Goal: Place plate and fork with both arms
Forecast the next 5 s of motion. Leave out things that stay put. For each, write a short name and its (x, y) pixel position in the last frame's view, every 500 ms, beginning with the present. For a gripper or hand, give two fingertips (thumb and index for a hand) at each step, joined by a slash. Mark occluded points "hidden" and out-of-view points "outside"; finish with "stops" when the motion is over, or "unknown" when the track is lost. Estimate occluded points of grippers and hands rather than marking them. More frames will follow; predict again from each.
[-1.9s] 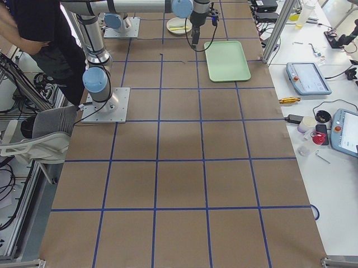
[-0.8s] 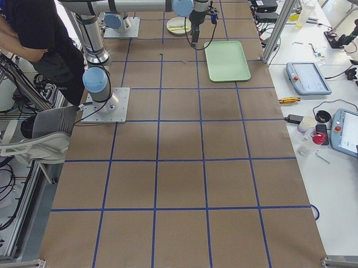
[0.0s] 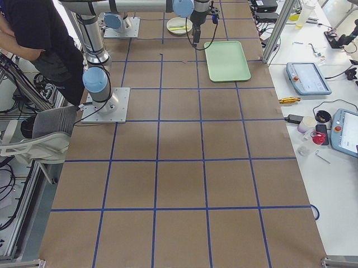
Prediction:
white round plate: (179, 26) (179, 26) (179, 26) (179, 26) (179, 26) (179, 26) (180, 26) (183, 26) (198, 29) (213, 32) (221, 38)
yellow plastic fork: (178, 28) (178, 28) (178, 28) (178, 28) (178, 28) (178, 28) (179, 28) (183, 29) (197, 32) (211, 35) (218, 41)
pale green spoon: (178, 25) (178, 25) (178, 25) (178, 25) (178, 25) (178, 25) (179, 25) (182, 26) (196, 28) (211, 31) (218, 37)
hand on the left: outside outside (1, 18)/(1, 26) (1, 17)/(1, 25) (1, 15)/(1, 24) (1, 14)/(1, 23) (1, 14)/(1, 22) (1, 20)/(1, 26) (2, 45)/(3, 50) (3, 69)/(5, 74) outside
robot's left gripper: outside/(191, 2) outside/(191, 2) outside/(192, 2) (183, 5)/(184, 9) (178, 13)/(178, 17) (177, 17)/(178, 20) (178, 17)/(178, 18) (181, 15)/(181, 15) (189, 10)/(189, 10) (206, 16)/(207, 16) (219, 34)/(219, 34)
robot's right gripper: (194, 36)/(194, 47) (194, 37)/(194, 48) (195, 40)/(196, 51) (195, 42)/(196, 53) (195, 43)/(196, 54) (195, 46)/(196, 56) (196, 47)/(197, 57) (197, 47)/(197, 58) (197, 48)/(198, 58) stops

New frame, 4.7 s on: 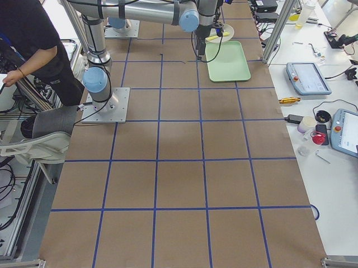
white round plate: (220, 33) (221, 43) (222, 52) (223, 59) stops
yellow plastic fork: (218, 36) (219, 46) (220, 55) (222, 62) stops
pale green spoon: (218, 32) (218, 42) (219, 51) (220, 58) stops
hand on the left: (3, 82)/(6, 85) outside outside outside outside outside outside outside (39, 70)/(43, 75) outside outside
robot's left gripper: (214, 25)/(214, 25) (220, 41)/(221, 41) (219, 47)/(219, 47) (222, 46)/(223, 48) (221, 21)/(222, 26) (214, 6)/(214, 11) (211, 5)/(211, 11) stops
robot's right gripper: (198, 50)/(199, 60) (198, 50)/(199, 60) (198, 50)/(199, 60) (200, 49)/(201, 59) (215, 45)/(216, 56) (223, 51)/(224, 59) (222, 56)/(223, 63) (220, 59)/(221, 64) (219, 61)/(219, 66) stops

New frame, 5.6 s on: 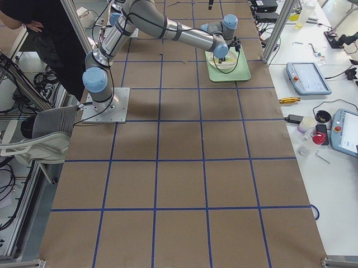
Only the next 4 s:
yellow plastic fork: (222, 60) (225, 64) (228, 68) (229, 72) (229, 76) (229, 79) stops
hand on the right: (38, 22)/(44, 27) (36, 28)/(41, 32) (33, 34)/(38, 37) (32, 37)/(37, 40) (32, 39)/(37, 41) (32, 40)/(37, 43) stops
robot's left gripper: (210, 3)/(210, 9) (211, 3)/(210, 9) (210, 3)/(210, 9) (210, 4)/(210, 10) (211, 3)/(210, 9) (209, 3)/(209, 9) (198, 2)/(200, 10) outside/(196, 5) outside/(195, 4)
robot's right gripper: (220, 62)/(220, 63) (225, 58)/(225, 59) (227, 69)/(227, 70) (225, 73)/(225, 76) (223, 64)/(225, 73) (215, 51)/(216, 61) (204, 43)/(204, 53) (196, 39)/(196, 49) (193, 35)/(193, 45)

